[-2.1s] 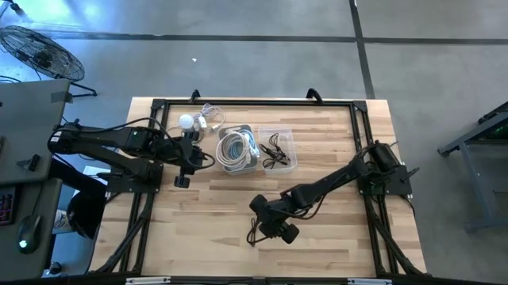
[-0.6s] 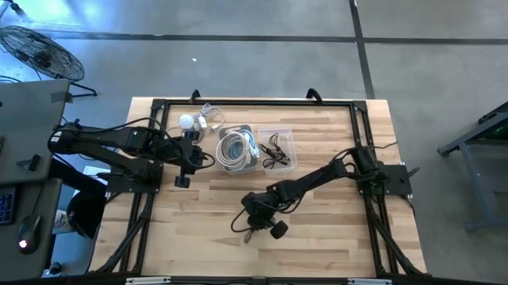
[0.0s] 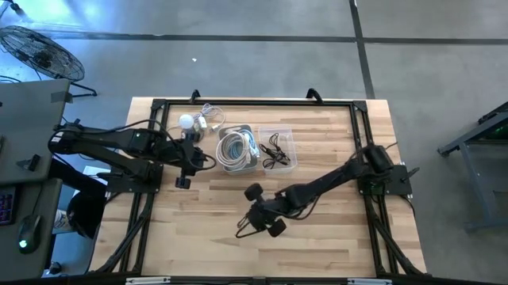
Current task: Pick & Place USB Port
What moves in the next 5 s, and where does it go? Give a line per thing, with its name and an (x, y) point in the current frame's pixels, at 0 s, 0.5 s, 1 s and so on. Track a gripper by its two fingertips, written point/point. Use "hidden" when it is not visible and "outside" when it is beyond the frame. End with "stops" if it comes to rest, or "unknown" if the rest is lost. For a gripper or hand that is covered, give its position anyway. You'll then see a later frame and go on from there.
black coiled USB cable: (248, 218) (276, 184) (273, 162) (271, 153) stops
robot's left gripper: (208, 161)/(206, 168) (213, 165)/(211, 171) (219, 165)/(217, 171) (218, 165)/(217, 172) (218, 168)/(217, 174) (218, 168)/(217, 174) (226, 173)/(224, 180) (207, 153)/(205, 161) (194, 149)/(193, 156) (189, 150)/(188, 157) (192, 158)/(192, 165)
robot's right gripper: (252, 214)/(252, 214) (270, 168)/(270, 167) (283, 127)/(284, 127) (279, 140)/(280, 140) (277, 149)/(278, 149) (275, 155)/(278, 152) (273, 162)/(273, 155) (319, 159)/(317, 151) (318, 152)/(317, 144) (315, 147)/(315, 140) (316, 149)/(316, 149)

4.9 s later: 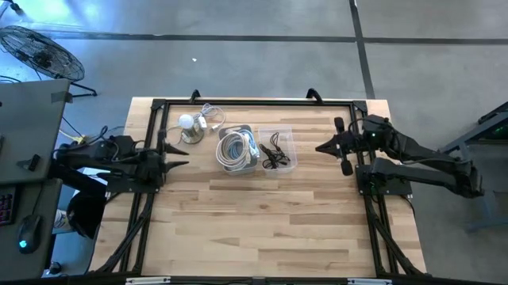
robot's left gripper: (190, 155)/(189, 162) (195, 162)/(195, 169) (195, 162)/(194, 169) (195, 162)/(194, 169) (195, 163)/(195, 170) (195, 163)/(194, 170) (195, 163)/(194, 170) (199, 165)/(199, 165) (202, 167)/(202, 167) stops
robot's right gripper: (316, 150)/(316, 149) (318, 151)/(318, 151) (316, 151)/(316, 151) (314, 152)/(314, 152) (313, 154)/(313, 154) (313, 156)/(313, 156) (313, 157)/(313, 157) stops

